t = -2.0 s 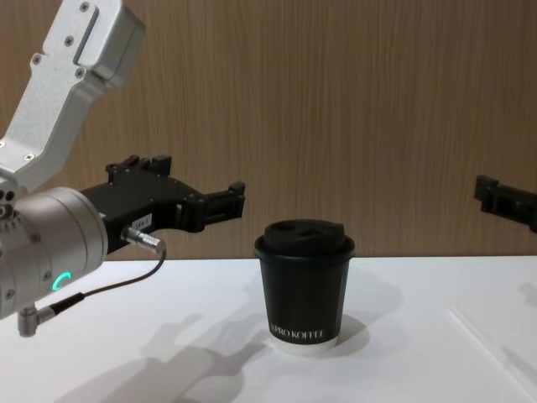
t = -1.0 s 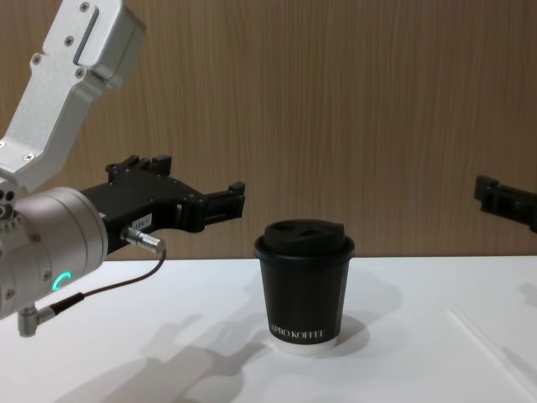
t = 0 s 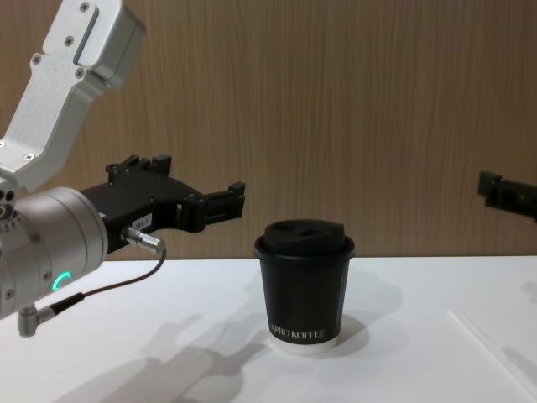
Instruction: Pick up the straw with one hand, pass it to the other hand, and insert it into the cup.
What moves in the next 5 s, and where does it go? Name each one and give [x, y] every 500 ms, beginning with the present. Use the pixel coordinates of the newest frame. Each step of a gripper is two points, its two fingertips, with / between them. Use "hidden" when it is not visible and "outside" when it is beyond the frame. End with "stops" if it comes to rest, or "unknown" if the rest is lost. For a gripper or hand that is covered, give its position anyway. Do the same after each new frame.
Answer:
right gripper: [483, 183]/[535, 170] [492, 178]/[535, 168] [496, 222]/[535, 212] [497, 280]/[535, 269] [503, 323]/[535, 311] [508, 349]/[535, 338] [509, 369]/[535, 357] [509, 383]/[535, 372] [511, 392]/[535, 382] [516, 393]/[535, 384] [519, 394]/[535, 385]

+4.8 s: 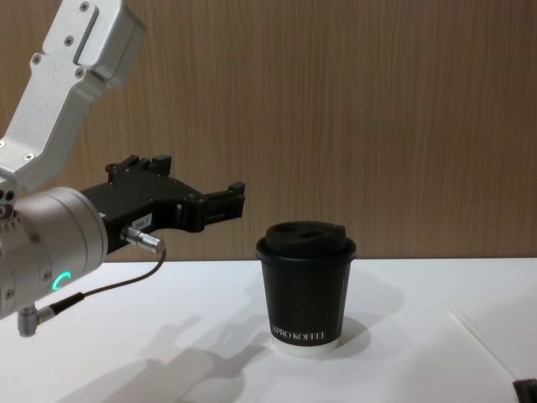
white straw: [497, 356] [494, 354] [492, 353] [487, 355] [499, 340] [512, 252] [517, 155] [506, 97] [482, 78] [458, 58] [440, 49]
left gripper: [238, 193]/[164, 164] [238, 193]/[164, 164] [238, 193]/[164, 164] [238, 193]/[164, 164] [238, 193]/[164, 164] [238, 193]/[164, 164] [245, 170]/[171, 141] [272, 112]/[198, 83] [296, 61]/[223, 56] [321, 10]/[248, 29] [322, 4]/[258, 40]
right gripper: [519, 394]/[535, 385] outside outside outside outside outside outside outside outside [469, 76]/[474, 81] [455, 66]/[460, 71]

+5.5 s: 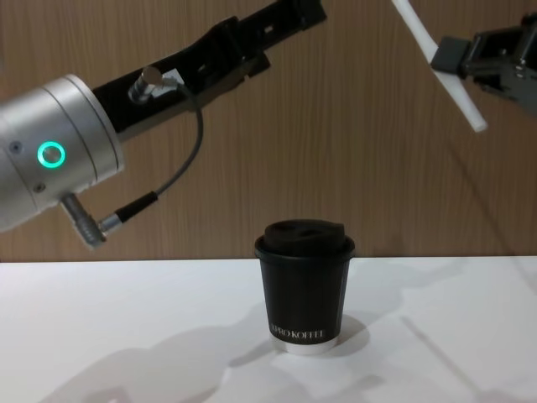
white straw: [425, 43] [406, 55] [391, 62] [390, 65] [389, 67] [388, 68] [388, 68] [388, 68] [389, 68] [387, 66] [384, 65]
left gripper: [318, 9]/[263, 60] [319, 28]/[271, 83] [322, 40]/[278, 96] [330, 24]/[287, 80] [337, 7]/[295, 65] [354, 2]/[319, 47] [371, 0]/[344, 28] [382, 0]/[363, 10] [372, 0]/[364, 1] [364, 0]/[359, 0] [358, 0]/[354, 0]
right gripper: [437, 54]/[442, 60] [419, 68]/[424, 74] [406, 77]/[411, 83] [403, 79]/[408, 85] [401, 81]/[406, 87] [400, 81]/[405, 87] [400, 81]/[405, 87] [400, 81]/[405, 87] [400, 81]/[405, 87] [394, 77]/[406, 90] [385, 70]/[408, 94]

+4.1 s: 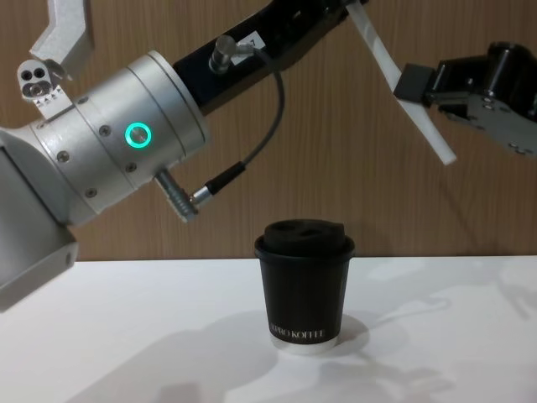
white straw: [389, 68] [386, 66] [383, 64] [375, 64] [336, 64] [267, 57] [214, 63] [224, 74] [251, 78] [273, 77] [277, 81]
left gripper: [369, 0]/[363, 0] [363, 0]/[358, 0] [357, 0]/[353, 0] [348, 0]/[344, 0] [321, 0]/[318, 0] [267, 0]/[264, 0] [234, 4]/[230, 7] [250, 20]/[246, 23] [278, 28]/[274, 30] [300, 30]/[296, 32] [304, 38]/[300, 39]
right gripper: [400, 81]/[405, 87] [392, 75]/[407, 91] [383, 69]/[408, 94] [374, 60]/[411, 100] [369, 53]/[418, 106] stops

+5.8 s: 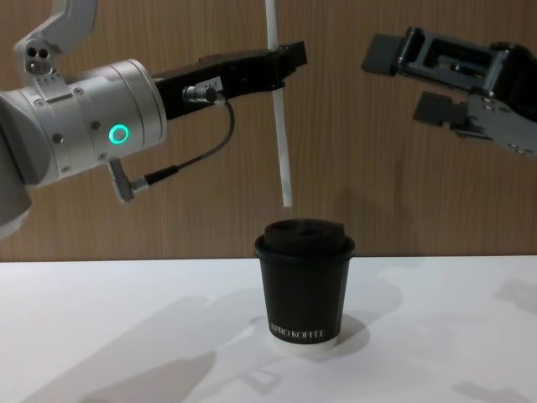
white straw: [277, 90] [274, 97] [270, 105] [271, 112] [273, 114] [274, 118] [274, 122] [274, 141] [275, 171] [276, 201] [276, 212]
left gripper: [304, 52]/[300, 54] [300, 63]/[296, 65] [297, 73]/[293, 75] [297, 81]/[293, 83] [299, 83]/[295, 85] [299, 87]/[295, 89] [299, 92]/[294, 93] [304, 87]/[287, 88] [312, 76]/[276, 79] [320, 66]/[264, 69] [309, 32]/[241, 35]

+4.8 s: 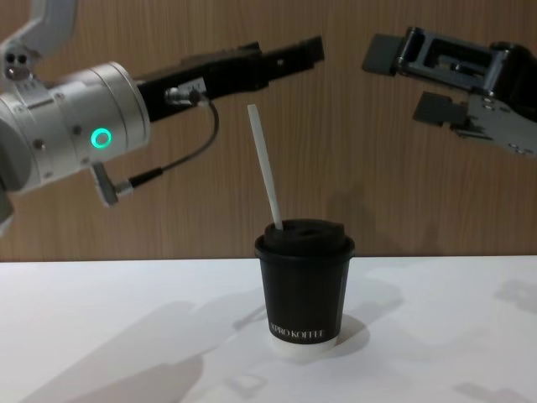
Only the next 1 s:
left gripper: [320, 48]/[254, 53] [294, 8]/[222, 8] [268, 2]/[190, 0]

